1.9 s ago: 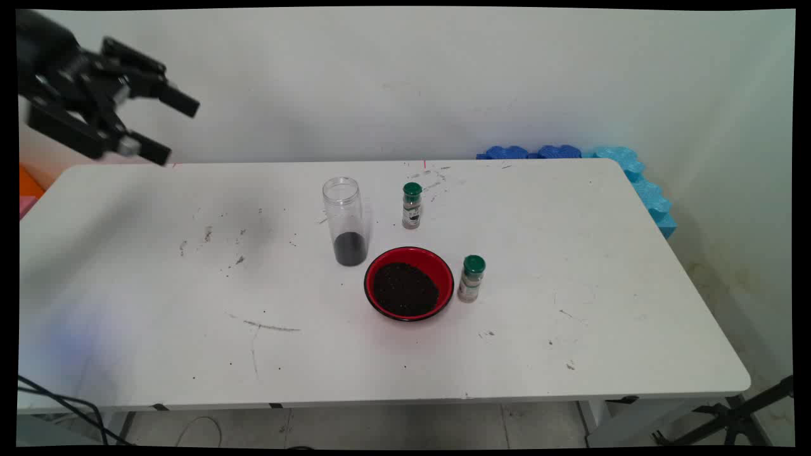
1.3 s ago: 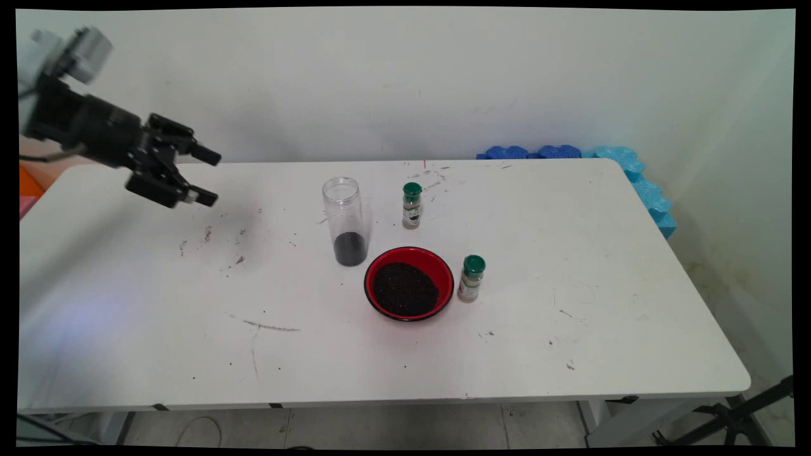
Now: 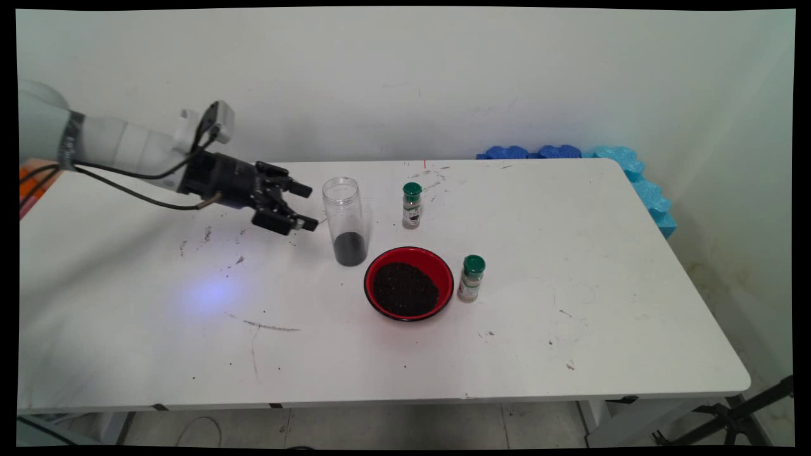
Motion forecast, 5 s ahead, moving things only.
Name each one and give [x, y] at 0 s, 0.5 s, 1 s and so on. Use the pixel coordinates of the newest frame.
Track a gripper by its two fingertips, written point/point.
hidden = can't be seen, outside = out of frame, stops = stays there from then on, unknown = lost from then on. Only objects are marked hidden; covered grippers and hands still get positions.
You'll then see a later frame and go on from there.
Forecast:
clear plastic jar: [346, 222] [346, 222] [346, 222] [346, 224] [323, 222] [298, 229] [301, 264] [325, 302] [366, 305] [392, 302] [413, 298]
black robot gripper: [317, 225]/[310, 193] [338, 228]/[332, 195] [352, 229]/[346, 198] [353, 229]/[349, 204] [331, 228]/[329, 202] [303, 239]/[306, 205] [305, 273]/[316, 241] [332, 306]/[338, 276] [381, 294]/[376, 279] [408, 274]/[387, 280] [429, 258]/[396, 281]

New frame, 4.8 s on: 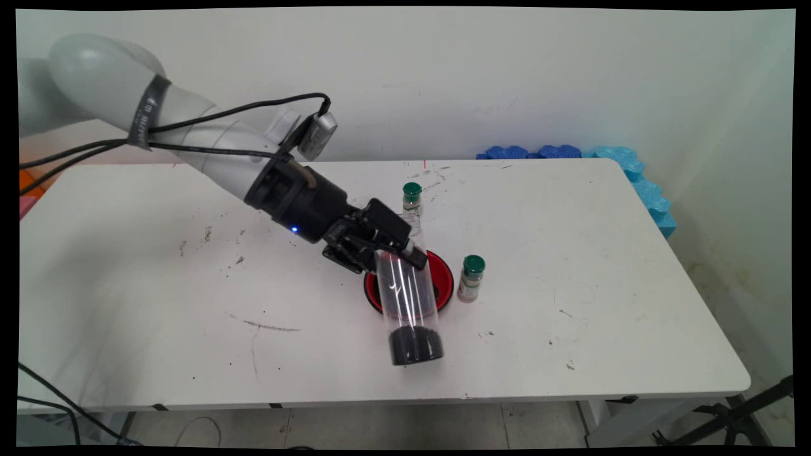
clear plastic jar: [408, 300] [421, 295] [433, 287] [443, 277] [452, 267] [460, 256] [467, 244] [473, 233] [479, 219] [485, 205] [491, 191]
black robot gripper: [424, 262]/[393, 281] [435, 252]/[400, 280] [443, 244]/[407, 278] [447, 238]/[412, 277] [451, 233]/[418, 275] [454, 225]/[426, 270] [455, 215]/[435, 262] [457, 205]/[444, 254] [464, 200]/[452, 246] [470, 193]/[460, 236] [475, 182]/[467, 223]

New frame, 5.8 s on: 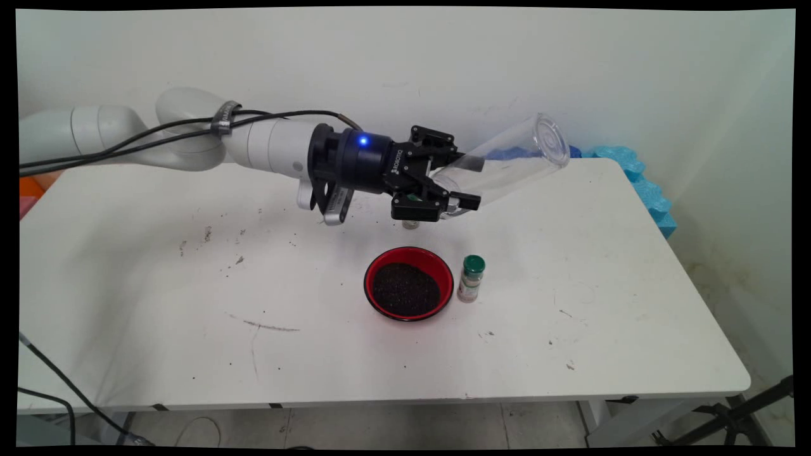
clear plastic jar: [501, 167] [486, 175] [472, 183] [452, 201] [431, 207] [415, 198] [406, 170] [397, 142] [388, 118] [383, 94] [376, 86]
black robot gripper: [483, 165]/[479, 203] [472, 166]/[465, 208] [461, 168]/[452, 213] [450, 169]/[432, 218] [436, 169]/[412, 212] [424, 160]/[404, 193] [416, 141]/[399, 163] [407, 123]/[395, 132] [398, 110]/[391, 104] [391, 96]/[390, 74] [385, 91]/[384, 66]

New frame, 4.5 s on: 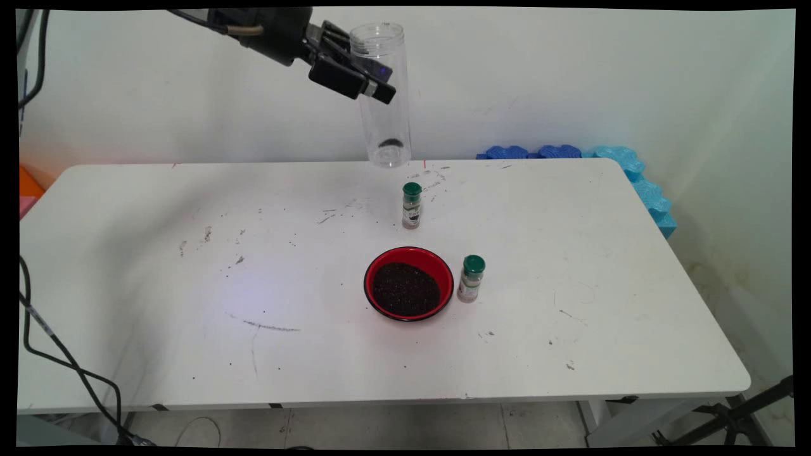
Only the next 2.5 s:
clear plastic jar: [384, 95] [377, 87] [360, 120] [342, 156] [345, 180] [354, 200]
black robot gripper: [392, 96]/[390, 75] [386, 92]/[384, 66] [368, 125]/[366, 101] [350, 161]/[347, 138] [353, 184]/[350, 161] [362, 203]/[357, 181]

